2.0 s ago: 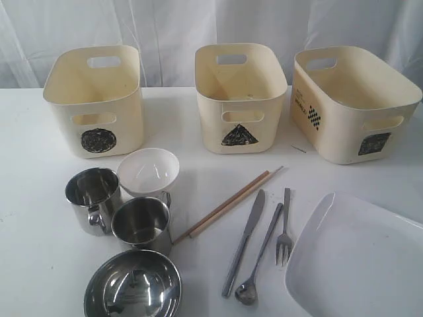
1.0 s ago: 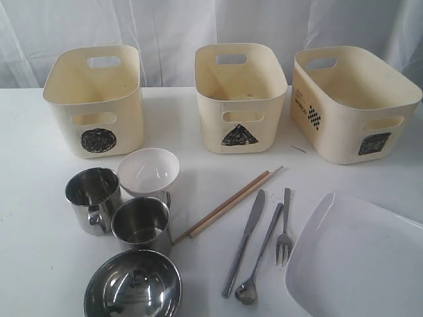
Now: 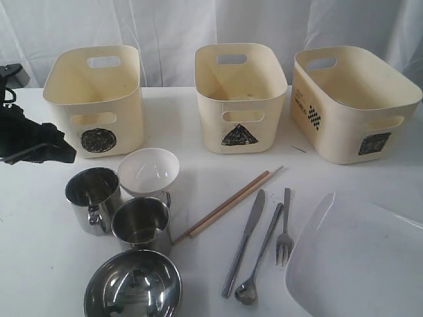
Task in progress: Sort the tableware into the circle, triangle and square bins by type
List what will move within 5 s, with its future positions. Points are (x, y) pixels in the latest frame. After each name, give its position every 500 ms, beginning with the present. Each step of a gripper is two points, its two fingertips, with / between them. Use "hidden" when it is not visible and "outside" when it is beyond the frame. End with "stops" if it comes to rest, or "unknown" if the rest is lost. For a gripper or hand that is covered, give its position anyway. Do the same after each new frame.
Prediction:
steel mug with flat handle: (94, 200) (94, 200) (94, 200) (94, 200) (93, 123) (81, 47) (89, 70) (91, 84) (92, 94) (93, 98) hidden
small white bowl: (148, 172) (148, 172) (148, 172) (148, 172) (157, 168) stops
robot's left gripper: (46, 161)/(78, 159) (58, 166)/(91, 169) (58, 179)/(91, 181) (65, 190)/(93, 192) (74, 118)/(79, 119) (58, 27)/(63, 28) (80, 61)/(84, 63) (76, 69)/(90, 74) (69, 45)/(87, 48) (113, 107)/(130, 112) (121, 156)/(137, 162)

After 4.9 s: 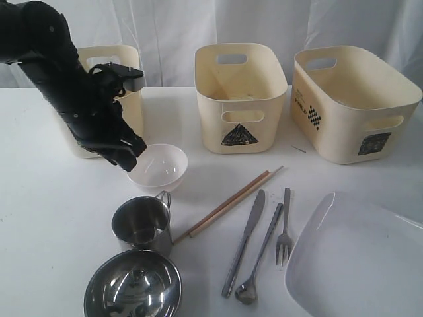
small white bowl: (157, 168) (157, 168) (157, 168) (157, 168) (153, 137) (147, 89) (106, 47) (93, 70) (92, 94) (91, 108) (91, 112)
robot's left gripper: (117, 161)/(134, 168) (114, 143)/(144, 149) (114, 162)/(143, 167) (119, 169)/(148, 173) (132, 177)/(146, 178) (131, 111)/(138, 111) (68, 19)/(75, 20) (78, 69)/(84, 70) (81, 85)/(88, 86) (68, 70)/(91, 72) (46, 66)/(72, 67)

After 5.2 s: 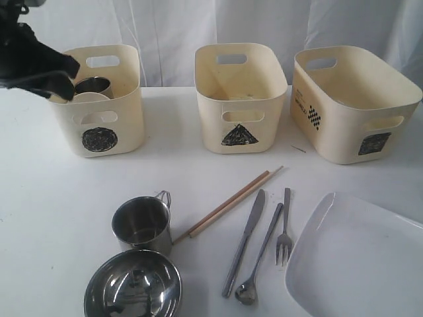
steel mug with wire handle: (143, 225) (143, 225) (143, 225) (143, 225) (143, 225) (144, 225) (109, 110) (89, 48) (94, 68) (99, 104) (99, 118)
robot's left gripper: (51, 97)/(77, 99) (96, 173)/(122, 179) (98, 187)/(133, 194) (107, 210)/(140, 217) (113, 228)/(145, 235) (128, 222)/(133, 223) (122, 116)/(127, 118) (50, 21)/(56, 23) (83, 61)/(88, 62) (81, 63)/(103, 68) (73, 48)/(97, 51)

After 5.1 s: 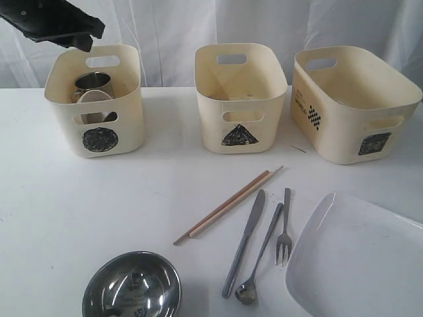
steel bowl: (132, 291) (132, 291) (132, 291) (132, 291) (132, 291) (131, 288) (127, 249) (107, 91) (87, 54) (97, 75) (107, 77)
robot's left gripper: (69, 42)/(93, 46) (76, 151)/(100, 154) (84, 233)/(114, 247) (86, 243)/(116, 264) (84, 262)/(114, 284) (92, 275)/(115, 289) (106, 262)/(112, 265) (71, 55)/(79, 58) (55, 25)/(62, 27) (75, 64)/(82, 67) (52, 55)/(80, 61)

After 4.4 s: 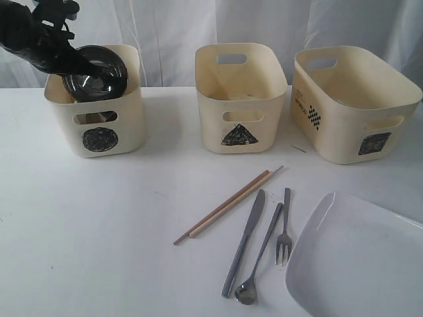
steel bowl: (94, 75) (105, 76) (111, 77) stops
darker wooden chopstick: (221, 207) (221, 207) (221, 207) (221, 207) (221, 207) (221, 207) (221, 207) (220, 204) (224, 182) (237, 130) (249, 78)
robot's left gripper: (74, 65)/(81, 67) (57, 57)/(85, 62) (83, 62)/(110, 69) (162, 150)/(186, 164) (195, 183)/(218, 205) (198, 188)/(219, 209) (200, 193)/(221, 214) (201, 195)/(223, 215) (209, 205)/(214, 209) (211, 177)/(216, 181) (238, 86)/(243, 90)

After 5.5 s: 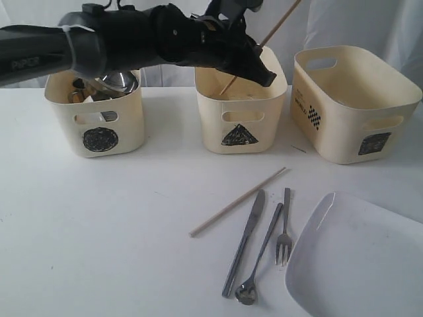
darker wooden chopstick: (262, 45) (259, 53) (251, 98) (237, 114) stops
lighter wooden chopstick: (238, 201) (238, 201) (238, 201) (238, 201) (238, 201) (238, 201) (238, 201) (238, 201) (246, 194) (252, 132) (256, 49)
long steel spoon: (258, 258) (258, 258) (258, 258) (258, 258) (258, 258) (258, 258) (258, 258) (258, 258) (265, 264) stops
small steel fork: (285, 230) (285, 230) (285, 230) (285, 230) (285, 230) (285, 230) (285, 230) (285, 230) (295, 236) stops
robot's left gripper: (261, 50)/(266, 53) (259, 57)/(264, 60) (253, 70)/(271, 77) (237, 113)/(253, 122) (206, 191)/(224, 203) (210, 218)/(230, 236) (203, 219)/(221, 239) (199, 220)/(212, 238) (204, 218)/(208, 223) (209, 168)/(214, 173) (227, 67)/(234, 71)

